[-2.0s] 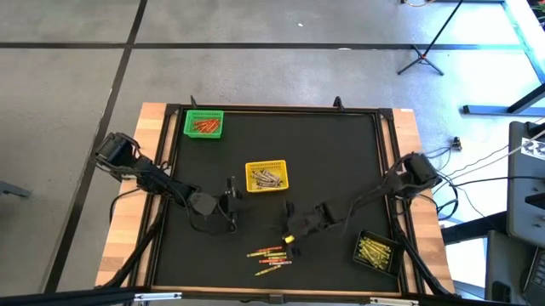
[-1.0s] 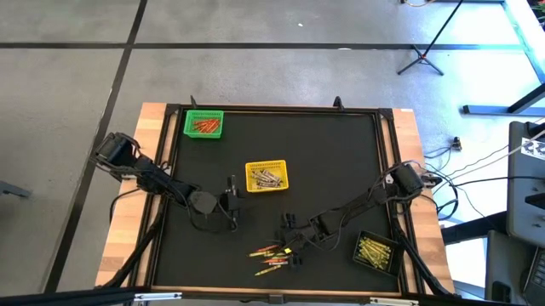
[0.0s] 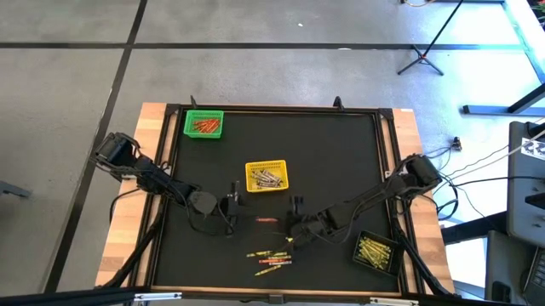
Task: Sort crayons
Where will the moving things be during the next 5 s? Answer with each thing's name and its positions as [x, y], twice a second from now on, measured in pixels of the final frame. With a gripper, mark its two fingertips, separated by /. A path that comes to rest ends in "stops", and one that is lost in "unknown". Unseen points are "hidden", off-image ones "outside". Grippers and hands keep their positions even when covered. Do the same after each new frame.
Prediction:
orange crayon: [267, 219] [259, 214] [259, 214] [259, 208] [244, 178] [220, 139] [208, 124] stops
left gripper: [250, 203]/[249, 218] [251, 207]/[250, 219] [253, 210]/[252, 217] [252, 207]/[252, 209] [237, 179]/[238, 181] [215, 142]/[218, 144] [205, 126]/[207, 128] [208, 129]/[210, 133] [220, 149]/[219, 157] [234, 177]/[230, 186] [242, 210]/[238, 219]
right gripper: [275, 218]/[275, 222] [267, 213]/[267, 217] [267, 213]/[267, 217] [276, 216]/[275, 224] [284, 219]/[283, 228] stops

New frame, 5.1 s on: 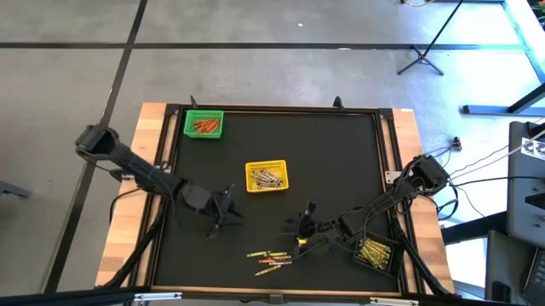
yellow crayon: [258, 253] [258, 253] [259, 252] [259, 254] [259, 250] [259, 240] [260, 230] [263, 231] [265, 230] [294, 228] [344, 232]
yellow crayon: [275, 254] [275, 254] [275, 254] [275, 258] [276, 262] [277, 265] stops
orange crayon: [272, 261] [272, 261] [272, 261] [272, 265] [273, 269] [274, 272] stops
gray crayon: [280, 263] [280, 263] [280, 263] [281, 265] [282, 268] [283, 271] stops
left gripper: [244, 217]/[239, 226] [253, 243]/[250, 252] [256, 251]/[253, 260] [254, 251]/[252, 257] [253, 247]/[252, 250] [253, 238]/[253, 241] [253, 228]/[253, 231] [256, 229]/[256, 232] [254, 225]/[253, 235] [244, 227]/[243, 238] [244, 227]/[243, 238]
right gripper: [285, 219]/[284, 229] [283, 221]/[281, 230] [280, 224]/[279, 234] [278, 227]/[277, 235] [275, 226]/[274, 235] [270, 224]/[270, 235] [266, 223]/[266, 235] [269, 226]/[269, 234] [272, 229]/[272, 232] [301, 226]/[301, 229] [346, 230]/[347, 234]

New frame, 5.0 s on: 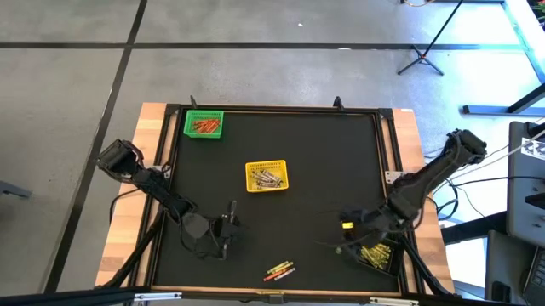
yellow crayon: [344, 232] hidden hidden hidden [373, 252] [373, 252] [373, 252] [373, 252] [373, 252] [373, 252] hidden
yellow crayon: [278, 268] [278, 268] [278, 268] [278, 268] [278, 268] [278, 267] [278, 265] [275, 258] [275, 256] [302, 255] [347, 252]
right gripper: [346, 230]/[347, 234] [357, 238]/[359, 243] [368, 246]/[371, 252] [321, 250]/[324, 259] [282, 254]/[285, 265] [281, 260]/[284, 267] [283, 260]/[284, 263] [281, 254]/[283, 258] [284, 254]/[285, 258] [312, 254]/[312, 258] [354, 252]/[353, 256]

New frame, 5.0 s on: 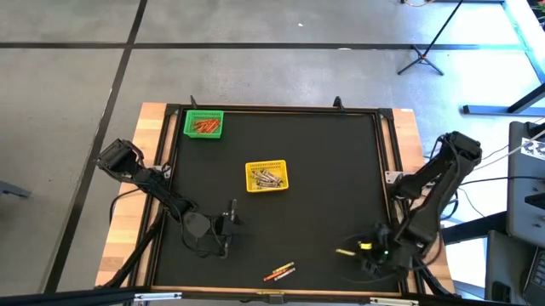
yellow crayon: [347, 252] [370, 251] [371, 252] hidden hidden [371, 252] stops
yellow crayon: [283, 268] [283, 268] [283, 268] [283, 268] [283, 268] [283, 268] [283, 268] [283, 268] [284, 266] [283, 260] [283, 253]
right gripper: [354, 252]/[353, 256] [376, 252]/[376, 255] [375, 248]/[372, 258] [356, 247]/[354, 257] [316, 243]/[315, 254] [290, 252]/[291, 263] [288, 257]/[291, 266] [287, 261]/[290, 268] [289, 261]/[291, 264] [289, 256]/[290, 259] [291, 252]/[291, 255]

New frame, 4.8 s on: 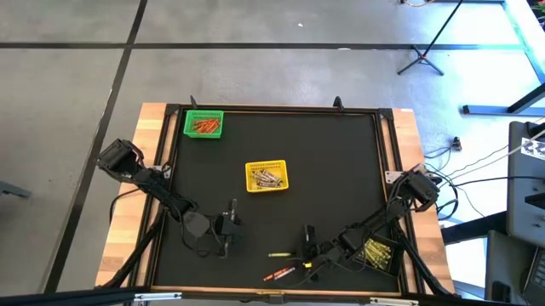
yellow crayon: [280, 254] [287, 252] [293, 250] [313, 251] [338, 255] [353, 255] [366, 253] [371, 252] stops
right gripper: [289, 252]/[289, 256] [294, 250]/[294, 254] [300, 248]/[300, 252] [319, 250]/[319, 253] [344, 255]/[343, 258] [359, 256]/[358, 259] [371, 254]/[369, 257] [374, 252]/[372, 256] [372, 249]/[369, 256] [367, 246]/[364, 255] [344, 235]/[341, 246]

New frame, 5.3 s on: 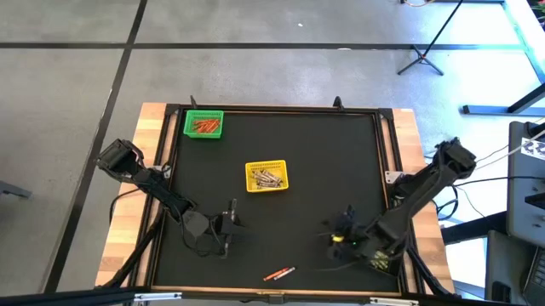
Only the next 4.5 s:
orange crayon: [275, 275] [275, 275] [275, 275] [275, 275] [275, 275] [270, 258] [261, 236] [253, 214] [250, 206] [248, 201]
gray crayon: [284, 274] [284, 274] [284, 274] [284, 274] [284, 274] [282, 268] [281, 265] [280, 262] [277, 258] [273, 254]
left gripper: [249, 226]/[247, 238] [250, 227]/[249, 237] [251, 228]/[250, 236] [252, 229]/[251, 235] [251, 228]/[250, 235] [250, 225]/[249, 233] [246, 219]/[247, 225] [243, 213]/[246, 217] [242, 208]/[244, 212] [240, 204]/[243, 207]
right gripper: [322, 223]/[318, 235] [308, 236]/[306, 248] [293, 249]/[294, 261] [289, 261]/[291, 272] [289, 268]/[290, 273] [290, 265]/[290, 269] [289, 263]/[289, 266] [288, 261]/[288, 264] [286, 257]/[286, 260] [283, 252]/[283, 256]

